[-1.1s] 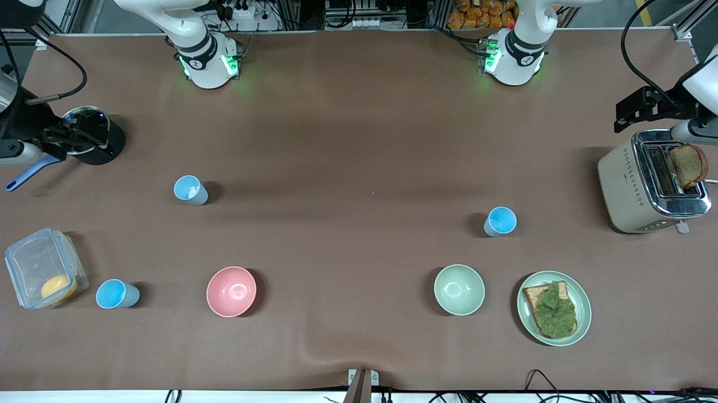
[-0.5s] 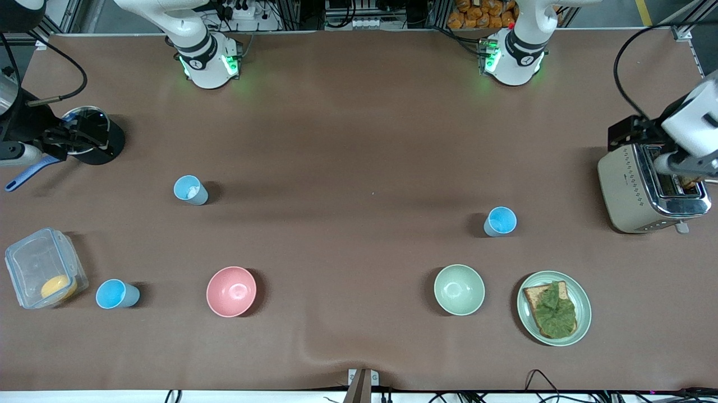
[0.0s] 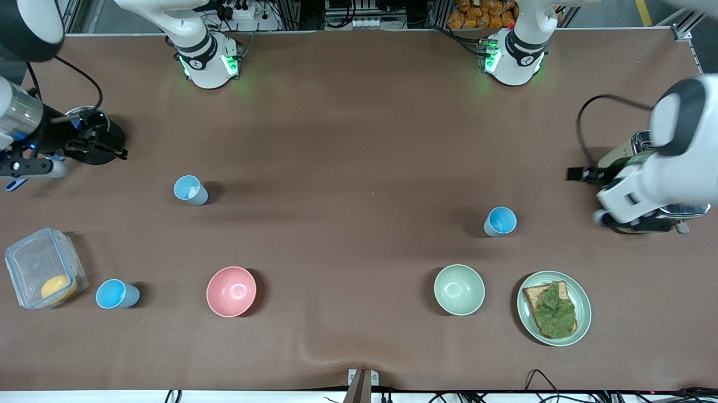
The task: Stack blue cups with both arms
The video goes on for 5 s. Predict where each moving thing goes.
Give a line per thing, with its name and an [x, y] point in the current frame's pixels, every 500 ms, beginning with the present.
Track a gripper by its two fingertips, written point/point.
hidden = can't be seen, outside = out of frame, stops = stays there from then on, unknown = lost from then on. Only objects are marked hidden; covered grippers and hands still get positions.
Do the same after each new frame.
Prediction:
light blue cup: [191, 190] [191, 190] [191, 190] [191, 190] [197, 193] [225, 194] [285, 191] [344, 185] [364, 186] stops
blue cup: [500, 222] [500, 222] [500, 222] [500, 222] [500, 222] [503, 226] [510, 233] [510, 235] [507, 236] [507, 236] [500, 239]
robot's left gripper: [571, 177]/[612, 180] [540, 205]/[575, 206] [512, 215]/[544, 215] [503, 218]/[533, 218] [501, 220]/[519, 219] [512, 226]/[513, 226] [520, 234]/[521, 234] [521, 235]/[522, 235] [517, 236]/[518, 235] stops
robot's right gripper: [86, 158]/[125, 155] [112, 177]/[145, 174] [148, 189]/[172, 187] [162, 194]/[183, 192] [178, 194]/[178, 194] [209, 199]/[209, 198] [274, 193]/[275, 193] [334, 185]/[334, 185] [352, 187]/[353, 186] [354, 188]/[356, 188] [345, 187]/[369, 185]

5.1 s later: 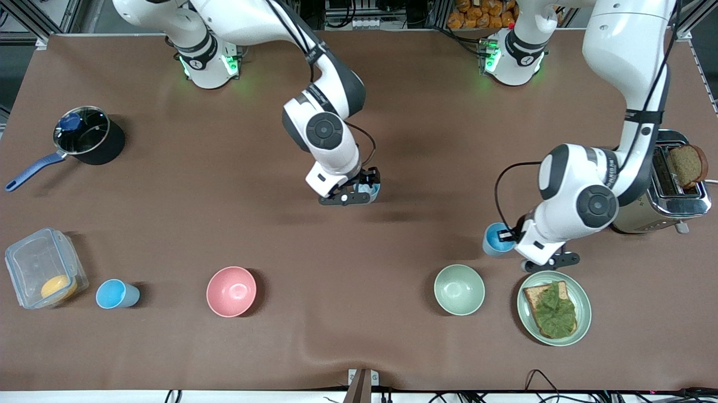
blue cup: [498, 240] [449, 225] [387, 199] [366, 183] [366, 182] [366, 182] hidden [366, 182] stops
robot's left gripper: [508, 238]/[509, 238] [461, 226]/[461, 226] [396, 194]/[397, 193] [378, 174]/[379, 174] [379, 171]/[381, 171] [379, 173]/[380, 173] [367, 180]/[381, 177] [410, 206]/[444, 195] [511, 205]/[550, 195] [583, 162]/[630, 160] [598, 148]/[646, 148]
robot's right gripper: [340, 187]/[369, 185] [297, 182]/[333, 182] [201, 190]/[241, 189] [89, 166]/[134, 161] [39, 142]/[84, 136] [47, 137]/[90, 132] [49, 140]/[93, 134] [50, 142]/[95, 135] [53, 143]/[98, 137] [54, 146]/[99, 139] [58, 148]/[102, 140]

